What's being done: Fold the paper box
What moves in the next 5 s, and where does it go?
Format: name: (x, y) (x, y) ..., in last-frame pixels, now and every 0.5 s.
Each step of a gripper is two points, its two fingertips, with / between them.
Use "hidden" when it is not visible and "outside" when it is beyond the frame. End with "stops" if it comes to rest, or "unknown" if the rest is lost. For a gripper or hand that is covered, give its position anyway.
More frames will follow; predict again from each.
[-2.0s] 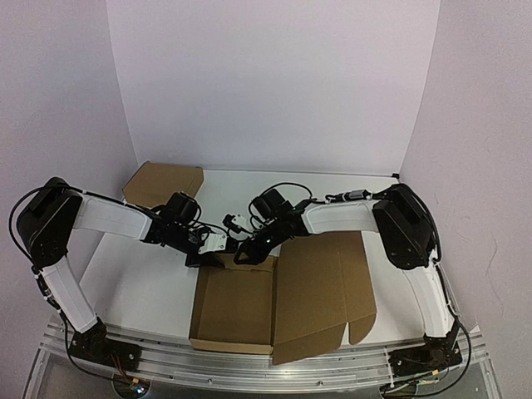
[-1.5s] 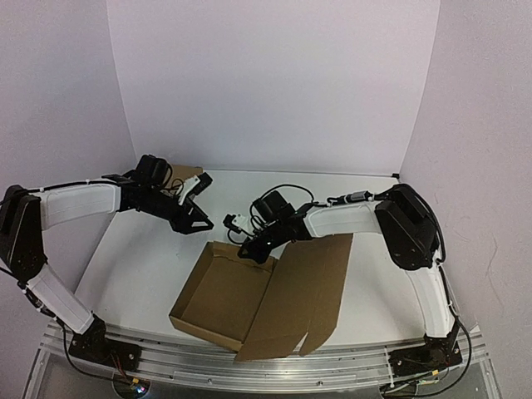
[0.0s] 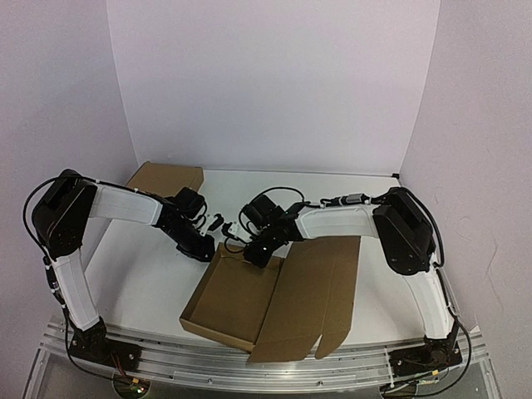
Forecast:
brown cardboard box with lid: (276, 295) (282, 296) (291, 298) (299, 299) (299, 299) (299, 299) (300, 298) (298, 294) (296, 294) (297, 292) (307, 286)
robot's left gripper: (213, 260)/(217, 261) (216, 264)/(219, 265) (215, 265)/(220, 266) (216, 248)/(218, 259) (218, 258)/(221, 270) (218, 257)/(222, 265) (222, 254)/(226, 262) (221, 247)/(226, 254) (227, 252)/(230, 259) stops
robot's right gripper: (248, 259)/(248, 258) (251, 261)/(252, 257) (252, 263)/(252, 262) (250, 268)/(251, 267) (248, 270)/(249, 262) (243, 278)/(250, 251) (240, 281)/(248, 251) (243, 268)/(253, 248) (242, 252)/(253, 237) (246, 258)/(253, 248) (249, 253)/(251, 250)

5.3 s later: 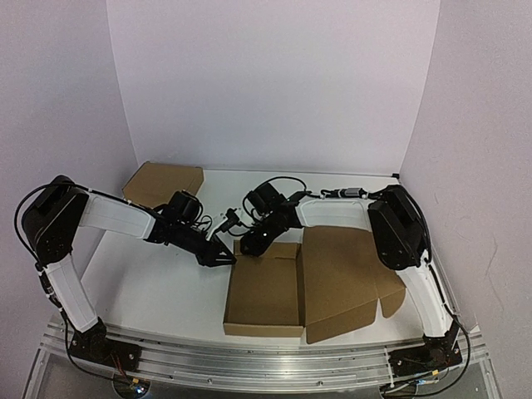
brown cardboard box with lid: (313, 282) (303, 288) (283, 300) (271, 282) (258, 265) (257, 258) (264, 254) (268, 259) stops
robot's left gripper: (232, 257)/(235, 262) (230, 254)/(234, 258) (231, 248)/(237, 259) (220, 218)/(202, 250) (215, 153)/(197, 193) (234, 209)/(202, 251) (230, 250)/(199, 286) (223, 260)/(223, 260) (220, 263)/(220, 264) (219, 260)/(218, 261) (235, 240)/(235, 241)
robot's right gripper: (243, 252)/(251, 243) (242, 250)/(242, 249) (256, 245)/(257, 245) (294, 245)/(295, 245) (309, 248)/(310, 248) (323, 252)/(324, 253) (323, 253)/(324, 254) (314, 260)/(325, 264) (307, 265)/(341, 264) (294, 235)/(320, 230) (288, 262)/(306, 258)

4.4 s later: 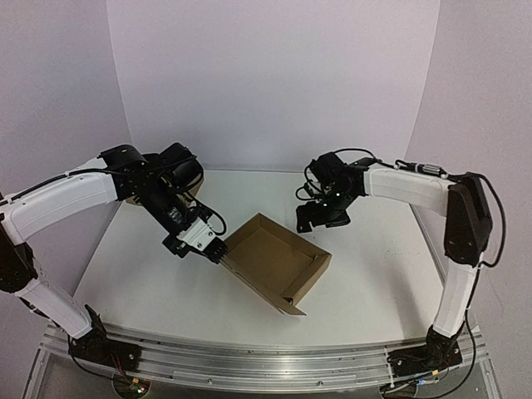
brown cardboard box with lid: (271, 263) (269, 262) (256, 266) (246, 268) (248, 265) (249, 261) (252, 259) (254, 258) (234, 255) stops
robot's left gripper: (219, 260)/(218, 261) (232, 244)/(232, 245) (248, 240)/(247, 241) (251, 212)/(244, 254) (228, 165)/(235, 205) (188, 166)/(191, 194) (205, 232)/(204, 250) (233, 218)/(235, 236) (224, 185)/(225, 213) (160, 188)/(163, 218) (157, 228)/(160, 265)
robot's right gripper: (299, 232)/(326, 226) (287, 259)/(305, 255) (278, 280)/(296, 280) (289, 276)/(311, 282) (291, 276)/(310, 282) (297, 272)/(321, 276) (289, 244)/(305, 246) (277, 269)/(286, 275) (292, 257)/(312, 262) (310, 234)/(324, 215) (284, 220)/(296, 201)

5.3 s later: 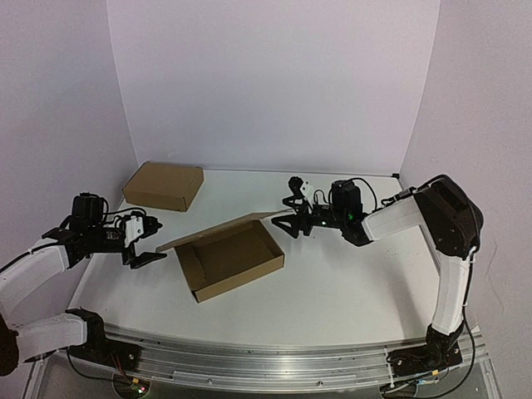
brown cardboard box with lid: (228, 254) (226, 240) (228, 226) (225, 217) (221, 210) (221, 209) (225, 212) (226, 214) (225, 215) (225, 216) (232, 229)
robot's left gripper: (160, 226)/(165, 255) (171, 221)/(175, 229) (172, 203)/(175, 206) (173, 194)/(179, 195) (160, 199)/(180, 199) (156, 190)/(171, 196) (172, 225)/(189, 230) (176, 234)/(198, 236) (185, 238)/(187, 239) (186, 236)/(187, 236) (194, 243)/(195, 243)
robot's right gripper: (274, 219)/(285, 201) (266, 209)/(273, 203) (272, 202)/(276, 201) (271, 198)/(273, 198) (276, 198)/(277, 198) (276, 198)/(277, 198) (279, 199)/(279, 200) (275, 201)/(276, 201) (272, 202)/(272, 202) (273, 203)/(273, 203) (268, 210)/(297, 209)

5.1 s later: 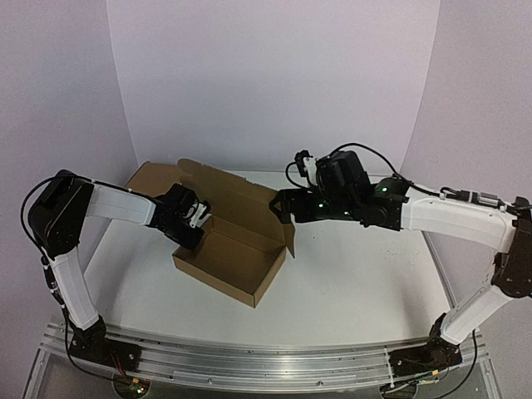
brown cardboard box with lid: (234, 231) (234, 264) (229, 279) (224, 281) (224, 281) (225, 284) (224, 282) (223, 281) (225, 279) (228, 276) (232, 273)
robot's left gripper: (196, 243)/(197, 243) (209, 248)/(210, 249) (217, 256)/(217, 257) (222, 253)/(222, 255) (221, 252)/(221, 253) (216, 251)/(220, 266) (209, 240)/(213, 262) (186, 208)/(191, 232) (194, 169)/(192, 208) (211, 199)/(199, 228) (207, 196)/(206, 197)
robot's right gripper: (272, 206)/(303, 203) (259, 202)/(284, 190) (276, 198)/(301, 204) (278, 221)/(300, 229) (278, 212)/(299, 221) (277, 216)/(299, 226) (277, 216)/(299, 226) (272, 306)/(285, 272) (252, 338)/(266, 293) (254, 325)/(271, 280) (269, 275)/(297, 241)

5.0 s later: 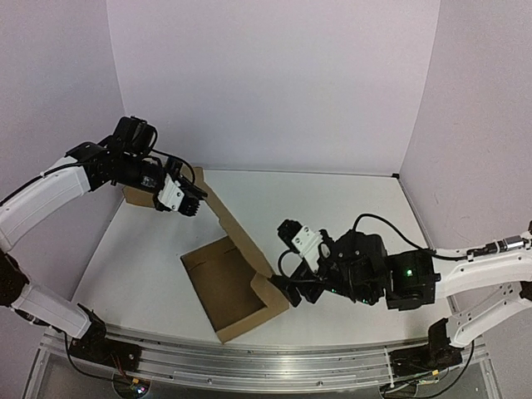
brown cardboard box with lid: (232, 273) (255, 240) (267, 221) (247, 225) (245, 224) (245, 221) (247, 218) (241, 221) (231, 216) (227, 222) (229, 225)
robot's left gripper: (207, 196)/(206, 197) (223, 180)/(223, 181) (231, 182)/(231, 184) (235, 172)/(235, 186) (190, 129)/(200, 156) (159, 196)/(169, 215) (178, 194)/(184, 206) (185, 195)/(187, 197) (183, 186)/(184, 186) (184, 193)/(187, 192) (187, 195)/(191, 191)
robot's right gripper: (269, 275)/(297, 241) (303, 235)/(335, 222) (310, 218)/(340, 211) (313, 213)/(334, 204) (306, 216)/(321, 208) (295, 198)/(303, 195) (297, 193)/(301, 193) (293, 192)/(293, 192) (282, 197)/(282, 197) stops

